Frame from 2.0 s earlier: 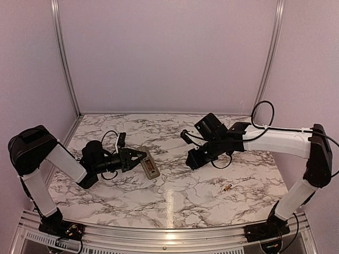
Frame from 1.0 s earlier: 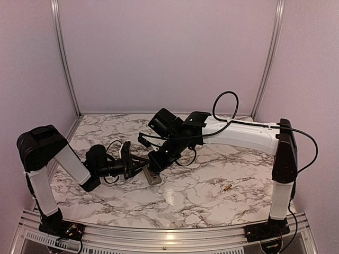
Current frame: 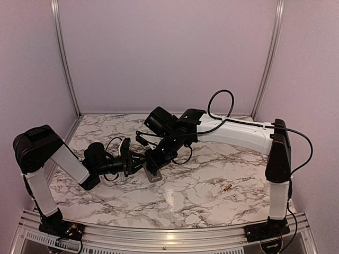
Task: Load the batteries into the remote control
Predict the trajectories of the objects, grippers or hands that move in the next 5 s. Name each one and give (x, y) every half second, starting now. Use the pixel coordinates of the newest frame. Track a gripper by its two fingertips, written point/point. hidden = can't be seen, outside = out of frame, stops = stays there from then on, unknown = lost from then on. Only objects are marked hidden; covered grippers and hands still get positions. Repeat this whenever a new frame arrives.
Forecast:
robot's right gripper: (148, 170)/(150, 168) (145, 168)/(151, 165) (146, 166)/(153, 162) (155, 160)/(161, 153) (151, 171)/(154, 163) (153, 172)/(155, 164) (153, 174)/(154, 166) (153, 174)/(154, 169) stops

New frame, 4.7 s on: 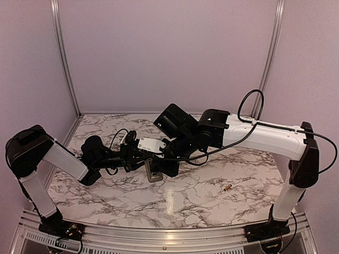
gray remote control: (153, 166) (153, 167) (152, 161) (151, 150) (149, 150) (147, 152) (145, 152) (144, 151) stops
dark purple battery: (153, 169) (153, 170) (152, 165) (150, 156) (149, 155) (148, 157) (146, 157) (144, 157) stops
robot's left gripper: (152, 158)/(152, 155) (153, 159)/(152, 156) (154, 158)/(153, 155) (151, 142)/(150, 142) (148, 141)/(148, 142) (146, 144)/(147, 144) (144, 144)/(145, 145) (141, 142)/(142, 143) stops
robot's right gripper: (152, 170)/(152, 169) (152, 171)/(153, 170) (149, 157)/(152, 147) (165, 145)/(174, 131) (195, 157)/(208, 150) (220, 185)/(234, 183) (224, 187)/(236, 188) (223, 187)/(234, 189) (222, 186)/(231, 187) (225, 186)/(231, 187) (227, 186)/(228, 186)

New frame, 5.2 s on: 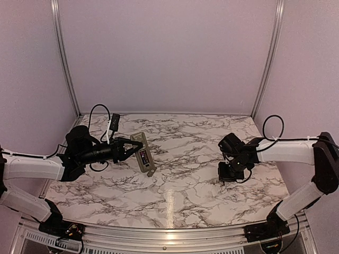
orange battery: (224, 182) (187, 150) (160, 138) (146, 144) (145, 149) (146, 152) (146, 154) stops
robot's right gripper: (222, 179)/(223, 179) (188, 135)/(189, 135) (155, 135)/(155, 135) (146, 141)/(146, 140) (143, 146)/(144, 145) (144, 149)/(145, 149) (142, 153)/(148, 148) (146, 155)/(151, 151) (146, 158)/(153, 153) (150, 158)/(154, 155) (149, 160)/(150, 159)

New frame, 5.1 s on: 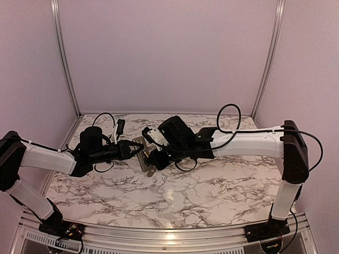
gray remote control: (144, 154) (145, 156) (144, 159) (145, 157) (146, 156) (144, 158) (143, 161) (142, 160) (128, 148) stops
dark purple battery: (144, 158) (145, 160) (145, 163) (147, 162) (149, 160) (146, 162) hidden hidden hidden (132, 152) (130, 151)
orange battery: (146, 156) (147, 158) (147, 161) (148, 161) (152, 162) (155, 168) (159, 171) (160, 172) (160, 171) (159, 171) hidden
robot's left gripper: (141, 147)/(143, 147) (142, 149)/(144, 148) (142, 151)/(144, 151) (143, 150)/(145, 150) (146, 149)/(149, 150) (143, 152)/(147, 153) (145, 157)/(149, 161) (144, 153)/(148, 156) (127, 140)/(132, 142) (128, 140)/(132, 141) (126, 139)/(129, 140)
robot's right gripper: (148, 161)/(150, 160) (149, 161)/(149, 161) (146, 162)/(148, 160) (151, 165)/(155, 162) (148, 165)/(154, 162) (155, 169)/(161, 166) (157, 170)/(163, 168) (160, 172)/(165, 169) (160, 169)/(166, 165) (157, 169)/(162, 163) (160, 175)/(163, 168)

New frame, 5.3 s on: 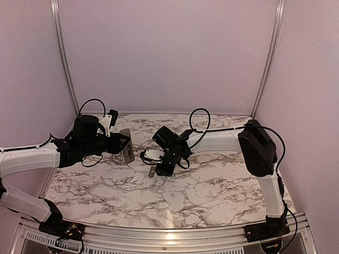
gray remote control: (127, 146) (125, 143) (125, 143) (126, 143) (126, 143) (126, 143) (125, 141) (124, 137) (125, 136) (124, 134) (124, 133)
dark purple battery: (129, 151) (127, 148) (127, 148) (127, 148) (127, 148) (127, 148) (126, 146) (126, 141) (127, 140) (126, 139) (125, 137)
orange battery: hidden hidden hidden hidden hidden hidden hidden (148, 126) (132, 130) (127, 134) (126, 133)
robot's left gripper: (125, 138)/(129, 139) (122, 135)/(126, 136) (122, 135)/(126, 135) (123, 136)/(127, 136) (123, 136)/(127, 136) (124, 136)/(127, 136) (120, 134)/(123, 133) (121, 130)/(123, 128) (121, 128)/(122, 127) stops
robot's right gripper: (159, 174)/(162, 167) (160, 173)/(161, 172) (168, 180)/(168, 179) (177, 191)/(179, 187) (176, 191)/(178, 187) (177, 188)/(177, 187) (167, 152)/(168, 152) (143, 133)/(144, 133) (131, 131)/(132, 131) (126, 137)/(127, 136) (127, 136)/(128, 135)

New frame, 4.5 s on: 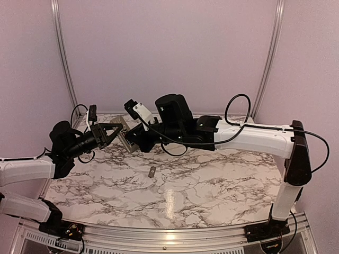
gray remote control: (124, 134) (124, 133) (123, 133) (123, 133) (123, 135) (125, 142) (126, 143) (126, 136) (126, 134) stops
robot's left gripper: (122, 128)/(122, 126) (121, 126)/(121, 124) (121, 126)/(121, 124) (121, 126)/(121, 124) (122, 128)/(122, 126) (123, 134)/(124, 132) (123, 136)/(124, 134) (124, 129)/(124, 127) (123, 125)/(123, 123) stops
robot's right gripper: (126, 137)/(127, 136) (127, 136)/(128, 135) (129, 135)/(130, 133) (128, 135)/(130, 133) (126, 137)/(128, 135) (125, 143)/(127, 141) (126, 144)/(128, 143) (135, 137)/(136, 136) (131, 130)/(133, 128) (127, 131)/(129, 130) (129, 132)/(131, 131)

